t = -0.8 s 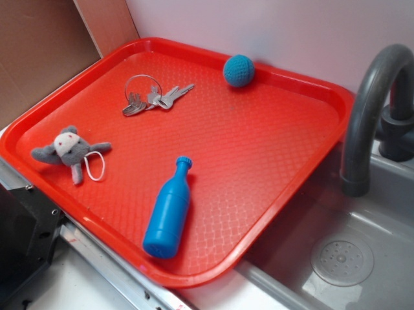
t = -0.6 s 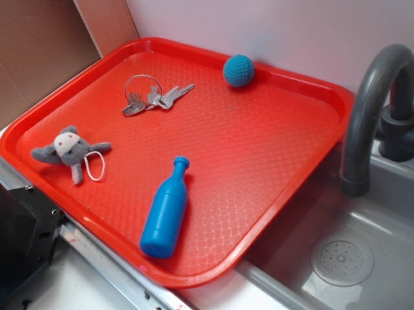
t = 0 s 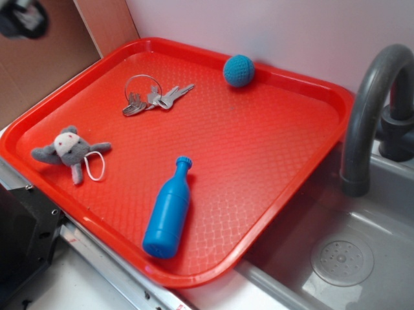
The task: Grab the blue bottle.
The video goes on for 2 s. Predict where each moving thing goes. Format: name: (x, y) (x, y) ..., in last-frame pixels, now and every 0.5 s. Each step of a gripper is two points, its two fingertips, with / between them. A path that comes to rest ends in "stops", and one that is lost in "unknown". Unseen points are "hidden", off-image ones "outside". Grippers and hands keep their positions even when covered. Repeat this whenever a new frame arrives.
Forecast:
blue plastic bottle: (168, 211) (168, 211) (168, 211) (181, 212) (182, 211)
robot's right gripper: outside/(32, 46) (76, 109)/(127, 105) (132, 181)/(186, 183) (154, 228)/(207, 238) (162, 238)/(205, 248)

